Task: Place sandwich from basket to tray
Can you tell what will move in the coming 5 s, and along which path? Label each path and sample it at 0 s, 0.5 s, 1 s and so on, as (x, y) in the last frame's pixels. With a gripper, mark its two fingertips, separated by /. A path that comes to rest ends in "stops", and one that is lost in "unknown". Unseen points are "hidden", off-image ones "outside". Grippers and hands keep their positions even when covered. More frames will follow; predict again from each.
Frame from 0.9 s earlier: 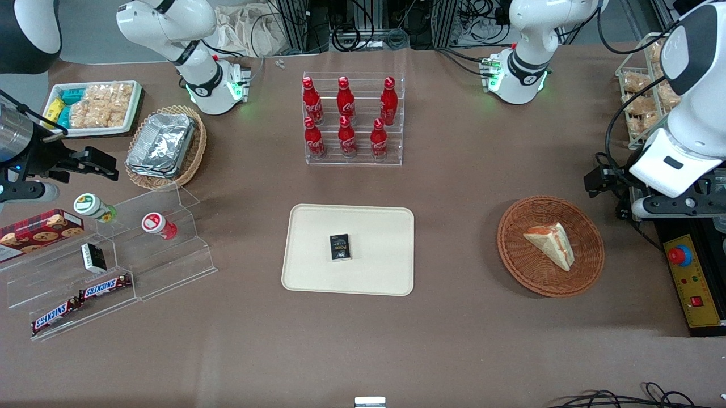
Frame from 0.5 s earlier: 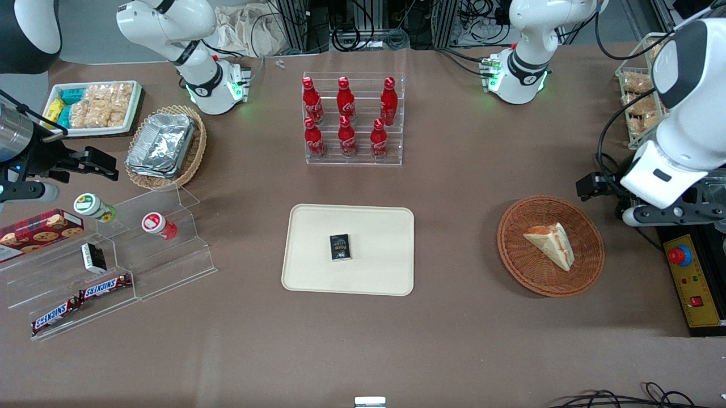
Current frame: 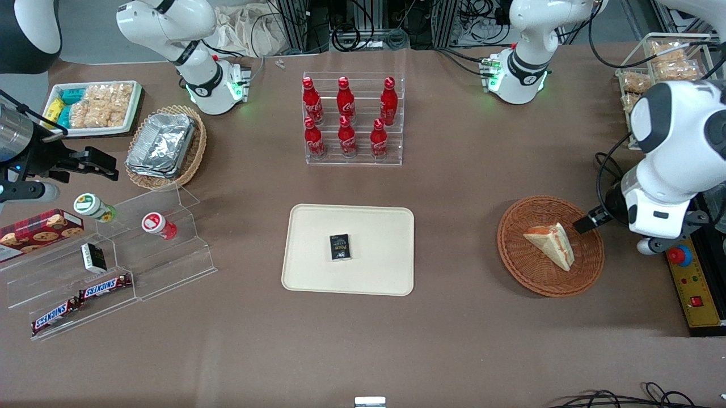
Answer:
wrapped triangular sandwich: (551, 244) (551, 244) (554, 244) (559, 245) (564, 246) (539, 245) (441, 247) (392, 263) stops
gripper: (581, 235)/(611, 215) (565, 245)/(583, 220) (556, 248)/(572, 223) (552, 242)/(562, 226) (558, 245)/(564, 236) (559, 235)/(565, 229) (440, 231)/(447, 227) (384, 253)/(391, 251) (391, 256)/(397, 254) (382, 261)/(407, 252) (433, 266)/(466, 249)

